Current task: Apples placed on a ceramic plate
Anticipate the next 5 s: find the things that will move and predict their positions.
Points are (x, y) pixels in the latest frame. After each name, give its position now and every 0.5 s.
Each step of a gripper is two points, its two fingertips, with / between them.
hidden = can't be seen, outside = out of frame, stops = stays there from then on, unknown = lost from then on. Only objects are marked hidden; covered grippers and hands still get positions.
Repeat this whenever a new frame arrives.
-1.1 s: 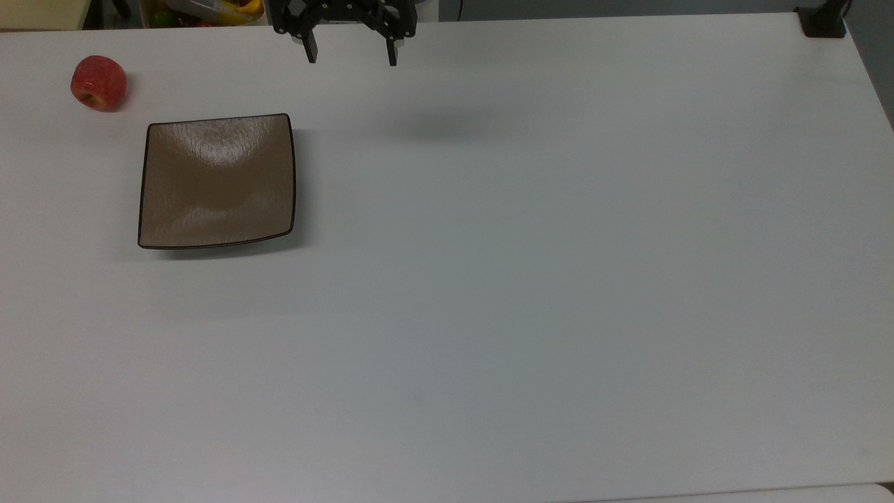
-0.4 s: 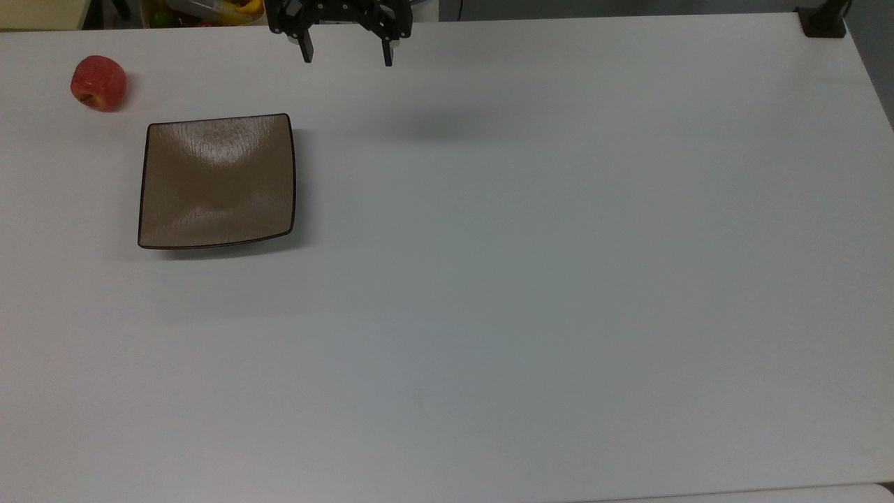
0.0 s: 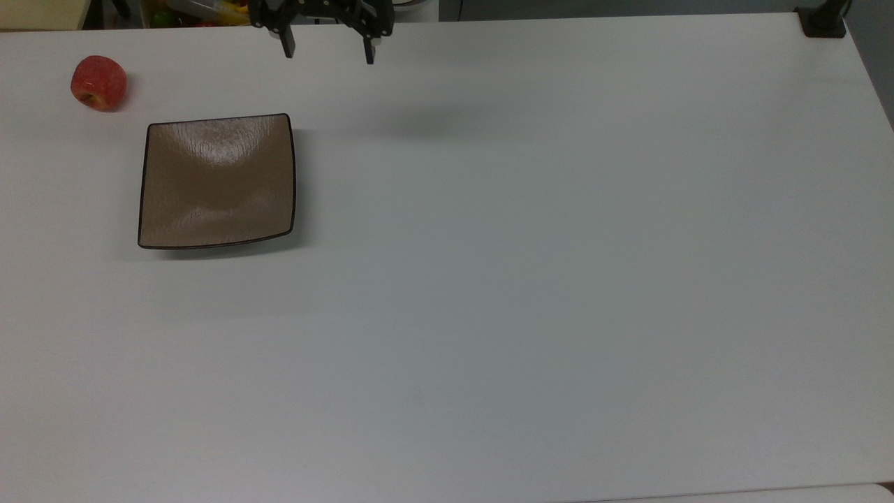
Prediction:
red apple: (98, 84) (98, 84) (98, 84) (98, 84) (98, 84) (98, 84) (94, 82) (90, 81) (89, 82) (71, 70) (68, 72)
gripper: (293, 54)/(365, 59) (206, 34)/(276, 45) (140, 47)/(206, 62) (65, 41)/(126, 59) (63, 58)/(120, 77) (56, 62)/(112, 82) (62, 74)/(113, 92) (68, 80)/(106, 94) (68, 81)/(106, 94) (50, 71)/(90, 86) (44, 68)/(83, 83)

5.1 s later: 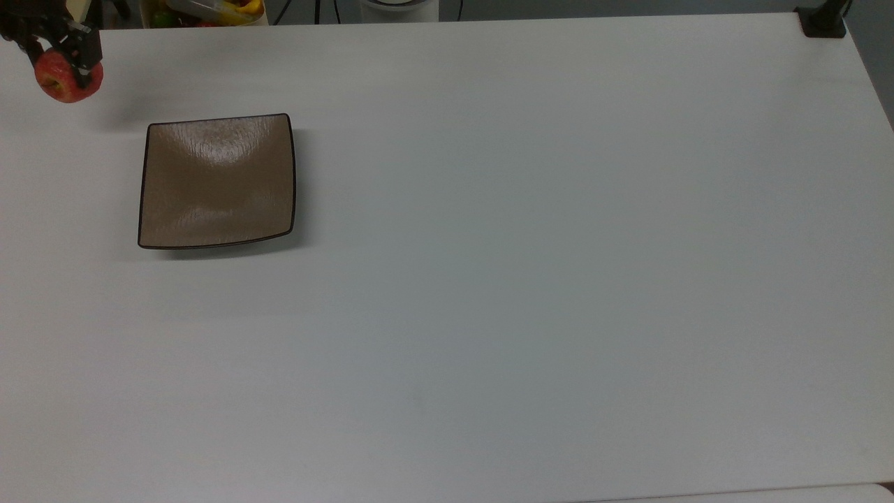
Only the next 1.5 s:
red apple: (68, 73) (141, 126) (196, 173) (208, 186)
gripper: (45, 70)/(85, 85) (116, 126)/(157, 140) (155, 157)/(205, 174) (144, 154)/(202, 174)

